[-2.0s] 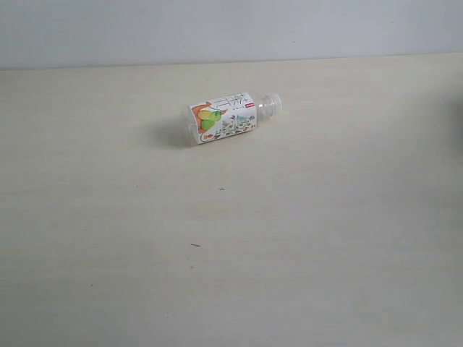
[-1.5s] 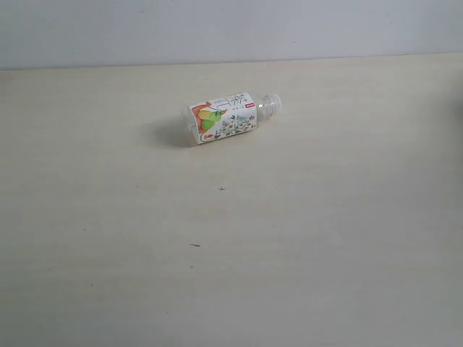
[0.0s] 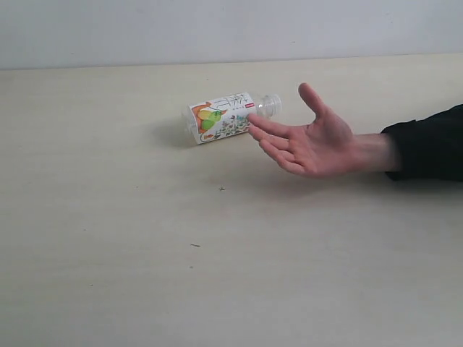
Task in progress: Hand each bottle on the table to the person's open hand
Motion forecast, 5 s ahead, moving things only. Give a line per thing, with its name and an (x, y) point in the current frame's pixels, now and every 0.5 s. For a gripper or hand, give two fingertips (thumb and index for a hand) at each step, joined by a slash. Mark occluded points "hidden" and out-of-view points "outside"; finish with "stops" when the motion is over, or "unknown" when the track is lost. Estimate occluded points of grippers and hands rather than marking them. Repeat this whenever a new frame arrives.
person's hand: (303, 87)/(249, 116) (300, 91)/(247, 123) (293, 96)/(247, 125) (287, 105)/(246, 125) (285, 111)/(246, 127) (285, 112)/(246, 128) (286, 113)/(246, 129) (289, 111)/(245, 134) (293, 107)/(243, 144) stops
robot's right gripper: outside outside outside outside outside (260, 15)/(261, 15) (316, 54)/(322, 31) (259, 104)/(247, 64) (244, 128)/(226, 86) (240, 128)/(223, 86) (238, 136)/(222, 94)

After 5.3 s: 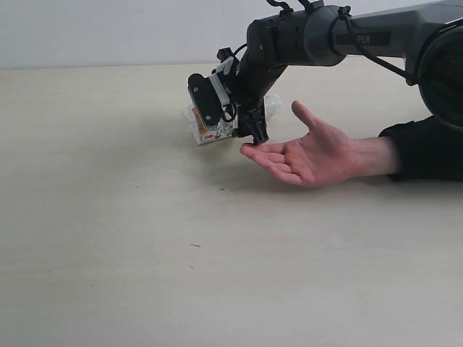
clear plastic bottle with fruit label: (230, 117) (230, 112) (236, 97) (260, 75) (301, 57) (300, 77) (310, 120) (318, 142) (315, 145) (317, 139) (293, 134)
person's hand: (295, 104)/(243, 147) (293, 105)/(243, 146) (290, 107)/(244, 145) (289, 108)/(244, 141) (293, 104)/(245, 128) (301, 106)/(246, 125) (309, 111)/(247, 127) (318, 117)/(250, 130) (323, 119)/(252, 133) (316, 110)/(252, 127) (310, 106)/(254, 142)
robot's right gripper: (238, 135)/(223, 98) (236, 131)/(223, 98) (235, 118)/(226, 86) (260, 88)/(257, 52) (270, 76)/(277, 37) (274, 76)/(310, 47) (288, 118)/(326, 95) (285, 143)/(321, 123) (287, 143)/(326, 120) (297, 133)/(344, 100) (351, 50)/(353, 49)

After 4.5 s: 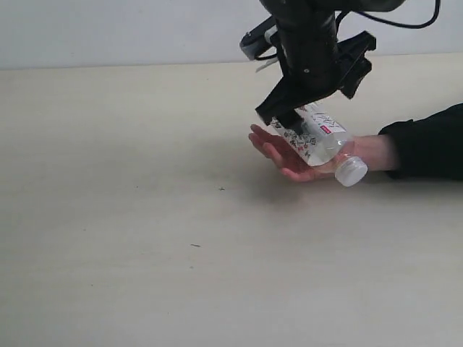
clear plastic bottle with fruit label: (318, 138) (297, 133) (361, 123) hidden hidden hidden hidden hidden hidden hidden hidden
person's hand: (315, 110)/(252, 127) (317, 107)/(260, 141) (412, 110)/(340, 130) outside outside outside outside outside outside outside outside
robot's right gripper: (298, 129)/(346, 95) (358, 51)/(359, 50) (440, 118)/(440, 118) outside outside outside outside outside outside outside outside

